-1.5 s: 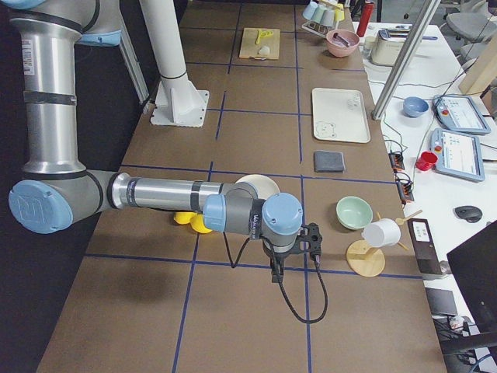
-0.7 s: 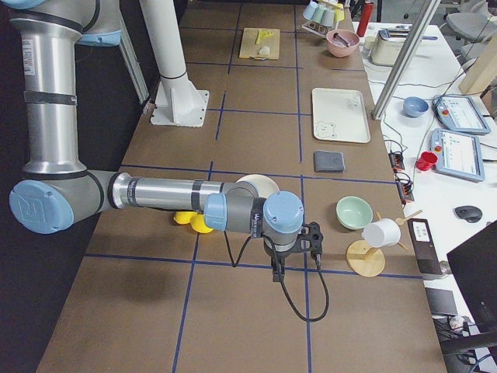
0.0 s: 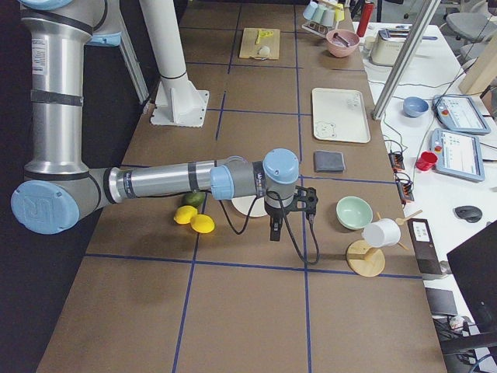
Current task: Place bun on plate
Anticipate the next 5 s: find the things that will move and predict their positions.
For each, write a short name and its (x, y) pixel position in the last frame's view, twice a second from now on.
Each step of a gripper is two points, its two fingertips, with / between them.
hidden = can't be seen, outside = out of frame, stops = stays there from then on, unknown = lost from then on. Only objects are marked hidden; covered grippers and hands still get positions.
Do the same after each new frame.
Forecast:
round cream plate: (257, 195) (257, 195) (257, 195) (257, 195) (257, 195) (257, 195) (260, 181) (269, 145) (274, 114) (265, 103) (262, 106)
robot's left gripper: outside outside outside outside outside outside outside outside outside (288, 4)/(286, 10) (287, 10)/(286, 16)
robot's right gripper: (276, 210)/(274, 235) (269, 203)/(267, 225) (264, 202)/(261, 224) (258, 203)/(255, 223) (255, 207)/(253, 225) (254, 213)/(253, 220) (255, 205)/(255, 206) (263, 167)/(263, 168) (267, 129)/(267, 130) (258, 115)/(258, 116) (253, 120)/(252, 121)

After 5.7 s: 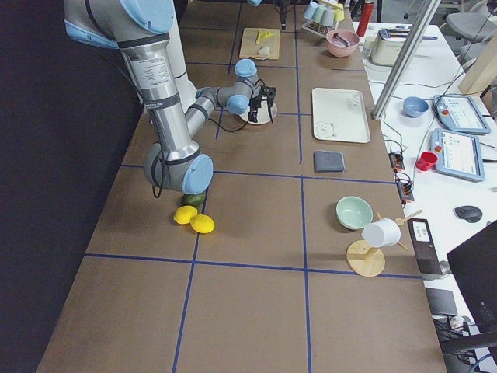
small white bun: (264, 51) hidden hidden hidden hidden hidden (264, 54) (264, 62) (263, 72) (259, 95) (257, 107)
robot's left gripper: (283, 23)/(282, 30) (273, 35)/(273, 42) (265, 44)/(265, 52) (263, 47)/(262, 54) (262, 49)/(262, 54) (262, 50)/(262, 52) (263, 48)/(263, 50) (267, 53)/(267, 55) (257, 81)/(257, 83) (255, 102)/(255, 105) (255, 107)/(256, 111)
robot's right gripper: (259, 109)/(255, 121) (268, 108)/(264, 123) (273, 110)/(272, 125) (277, 113)/(276, 128) (278, 113)/(277, 129) (279, 114)/(278, 130) (281, 118)/(281, 135) (283, 135)/(284, 152) (282, 163)/(285, 183) (280, 190)/(284, 213) (280, 196)/(285, 221)

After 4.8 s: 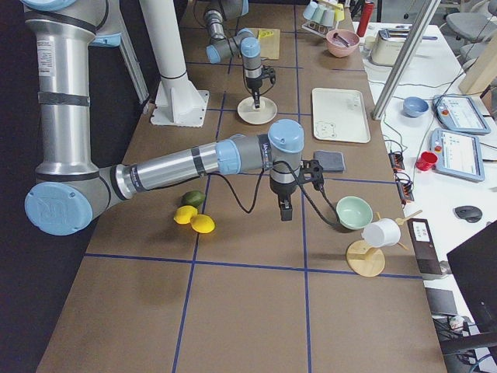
robot's left gripper: (255, 106)/(256, 109) (255, 105)/(255, 111) (262, 89)/(262, 101) (280, 54)/(280, 65) (294, 19)/(293, 29) outside/(291, 4) outside outside outside stops
robot's right gripper: (280, 195)/(285, 219) (281, 196)/(285, 221) (280, 201)/(284, 226) (278, 223)/(282, 251) (272, 231)/(275, 260) (273, 233)/(274, 261) (278, 237)/(278, 265) stops

